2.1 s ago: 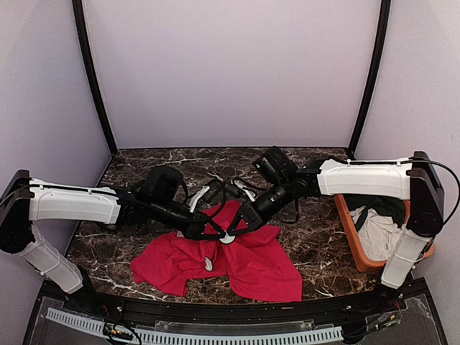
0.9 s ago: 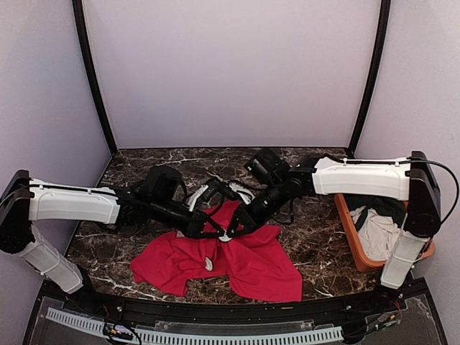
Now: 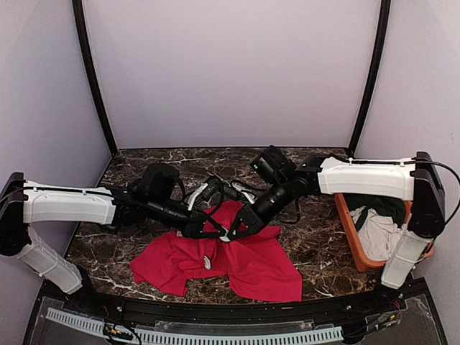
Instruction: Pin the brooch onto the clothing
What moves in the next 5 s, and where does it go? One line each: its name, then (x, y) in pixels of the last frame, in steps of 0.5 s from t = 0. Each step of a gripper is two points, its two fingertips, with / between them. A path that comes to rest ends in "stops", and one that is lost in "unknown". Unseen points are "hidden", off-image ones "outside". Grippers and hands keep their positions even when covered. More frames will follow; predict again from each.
robot's right gripper: (229, 237)/(233, 235) (229, 232)/(232, 232) (228, 232)/(230, 232) (228, 232)/(230, 232) (226, 235)/(228, 234) (225, 239)/(227, 238) (226, 236)/(227, 236) (225, 236)/(226, 236) (223, 237)/(225, 237) (222, 236)/(224, 236) (219, 232)/(223, 232)

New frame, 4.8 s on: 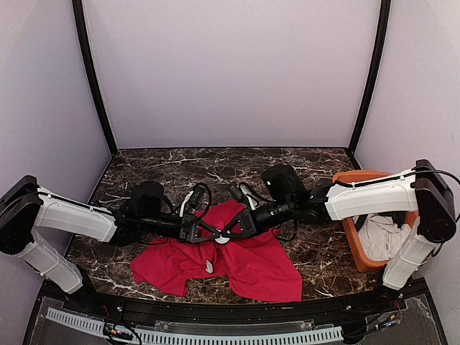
red T-shirt: (220, 257) (219, 257) (218, 257) (218, 256) (218, 256) (219, 256) (220, 256) (218, 240) (212, 226) (207, 224) (206, 224)
round blue-grey brooch with white back: (222, 239) (227, 232) (225, 222) (223, 223) (221, 227) (226, 227) (232, 225) (238, 215) (230, 207) (224, 206) (224, 206)
round dark multicoloured brooch: (209, 267) (207, 262) (208, 264) (209, 266) (209, 267) (205, 266) (200, 264) (183, 238) (170, 222) stops
robot's left gripper: (220, 235)/(220, 235) (224, 232)/(224, 232) (222, 227)/(224, 228) (189, 202)/(203, 212) (175, 241)/(190, 255) (179, 236)/(195, 251) (177, 243)/(191, 254) (172, 231)/(173, 232) (148, 204)/(153, 204) (131, 186)/(154, 186) (134, 221)/(155, 221)
robot's right gripper: (221, 234)/(223, 234) (217, 226)/(224, 225) (247, 201)/(259, 197) (261, 215)/(277, 207) (249, 239)/(263, 225) (245, 237)/(256, 223) (249, 242)/(259, 229) (273, 217)/(273, 216) (274, 186)/(287, 178) (250, 229)/(261, 211) (253, 268)/(261, 251)

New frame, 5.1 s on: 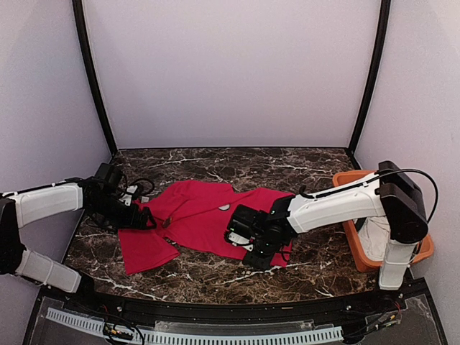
round blue-grey brooch with white back: (224, 206) (226, 207) (233, 211) (234, 212) (234, 212) (234, 212) (233, 211) (231, 210) (232, 208) (235, 202) (239, 200)
round dark multicoloured brooch: (167, 222) (169, 224) (175, 218) (178, 232) (178, 232) (178, 232) (178, 231) (177, 229) (178, 227) (182, 216) (188, 203)
robot's left gripper: (135, 226)/(156, 226) (146, 232)/(147, 232) (143, 222)/(144, 222) (137, 209)/(154, 210) (161, 176)/(181, 177) (168, 189)/(187, 193) (174, 191)/(182, 193) (178, 191)/(178, 192) (177, 190)/(177, 190) (157, 177)/(158, 177) (150, 170)/(150, 170)
robot's right gripper: (253, 265)/(261, 250) (267, 255)/(268, 255) (288, 242)/(289, 242) (286, 257)/(295, 243) (286, 203)/(303, 194) (287, 210)/(304, 202) (287, 209)/(304, 204) (291, 212)/(307, 209) (292, 203)/(292, 203) (299, 203)/(300, 203) (304, 202)/(305, 202)

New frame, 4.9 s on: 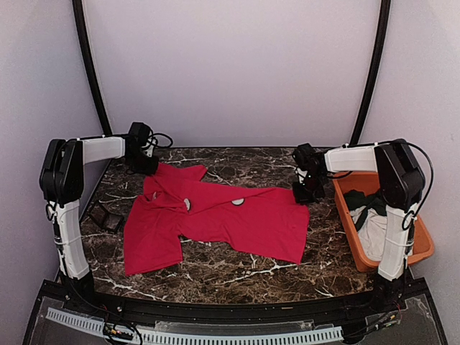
round dark multicoloured brooch: (187, 204) (192, 196) (193, 196) (193, 195) (193, 194) (187, 188) (185, 190) stops
robot's left gripper: (150, 171)/(151, 171) (147, 164)/(151, 165) (136, 160)/(149, 163) (147, 170)/(164, 174) (154, 179)/(160, 181) (148, 177)/(148, 177) (139, 168)/(152, 173) (146, 156)/(166, 161) (157, 211)/(174, 215) (162, 231)/(176, 232) (172, 236)/(174, 236)
robot's right gripper: (304, 202)/(304, 202) (307, 201)/(307, 201) (302, 197)/(316, 193) (289, 212)/(306, 206) (281, 229)/(293, 223) (284, 230)/(293, 226) (292, 231)/(305, 224) (269, 178)/(284, 174) (257, 184)/(266, 182) (270, 195)/(279, 194) (278, 183)/(287, 183)

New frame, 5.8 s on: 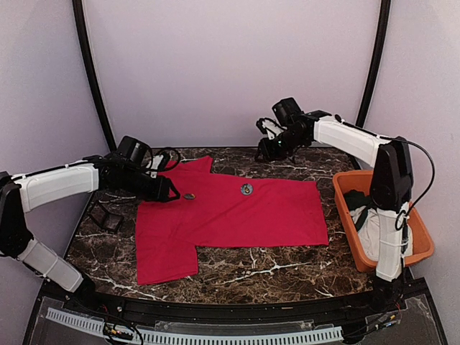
round blue-grey brooch with white back: (247, 189) (247, 189) (247, 189) (247, 189) (247, 189) hidden hidden hidden (226, 196) stops
robot's left gripper: (169, 197)/(179, 197) (191, 199)/(196, 199) (189, 197)/(194, 196) (190, 199)/(196, 197) (181, 145)/(191, 141) (199, 161)/(207, 157) (199, 168)/(208, 165) (194, 166)/(203, 163) (177, 161)/(186, 156) (175, 160)/(186, 152) (201, 158)/(214, 150)
robot's right gripper: (257, 160)/(265, 159) (246, 185)/(251, 185) (241, 185)/(247, 186) (240, 187)/(247, 187) (259, 158)/(268, 159) (241, 207)/(251, 204) (233, 233)/(243, 229) (236, 249)/(246, 243) (239, 253)/(249, 248) (237, 251)/(248, 245) (251, 195)/(264, 192)

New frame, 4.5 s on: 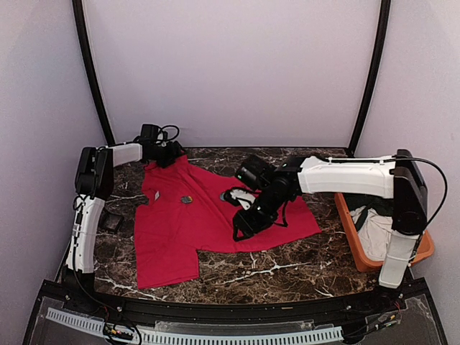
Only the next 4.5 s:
red T-shirt: (213, 218) (213, 218) (213, 218) (211, 222) (211, 226) (211, 227) (211, 226) (209, 227) (204, 227) (202, 228)
round blue-grey brooch with white back: (226, 196) (226, 196) (226, 196) (224, 201) (224, 206) (224, 208) (224, 208) (224, 208) hidden hidden
robot's left gripper: (175, 160)/(186, 152) (207, 159)/(220, 152) (213, 171)/(225, 166) (212, 170)/(225, 166) (212, 170)/(225, 166) (200, 171)/(217, 163) (200, 179)/(219, 176) (197, 194)/(217, 193) (181, 196)/(201, 195) (177, 199)/(198, 199)
robot's right gripper: (235, 238)/(247, 233) (252, 200)/(264, 198) (257, 223)/(269, 220) (248, 246)/(259, 242) (249, 250)/(262, 247) (277, 192)/(291, 194) (286, 204)/(300, 207) (281, 197)/(281, 197) (239, 254)/(245, 247) (240, 213)/(254, 208)

